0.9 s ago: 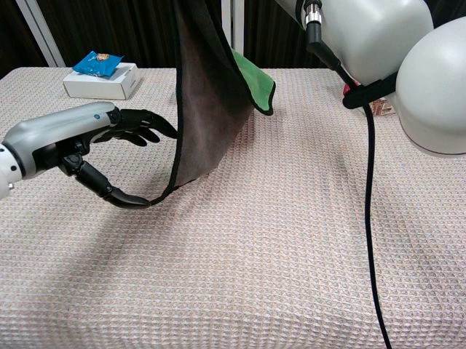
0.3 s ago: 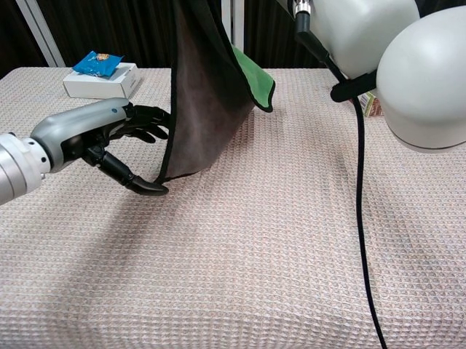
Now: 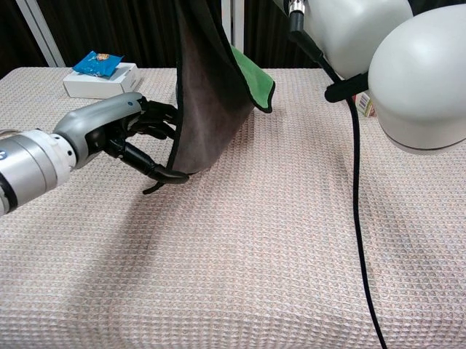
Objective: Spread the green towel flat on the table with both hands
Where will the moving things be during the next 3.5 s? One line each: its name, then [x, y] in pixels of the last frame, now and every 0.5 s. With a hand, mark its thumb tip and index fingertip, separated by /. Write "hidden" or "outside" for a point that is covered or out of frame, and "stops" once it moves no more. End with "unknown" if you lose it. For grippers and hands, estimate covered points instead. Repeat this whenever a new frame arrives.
green and gray towel: [214, 88] [218, 90] [208, 65] [189, 26] [196, 92] [189, 136] [182, 152] [179, 169]
left robot hand: [188, 177]/[192, 127] [195, 143]/[190, 139] [114, 75]/[106, 71] outside [101, 121]/[93, 113] [97, 170]/[83, 165] [82, 208]/[94, 188] [62, 231]/[104, 190]
right robot hand: outside outside outside outside [274, 54]/[264, 45] [271, 116]/[260, 107] [264, 150]/[253, 143] [273, 198]/[240, 173]

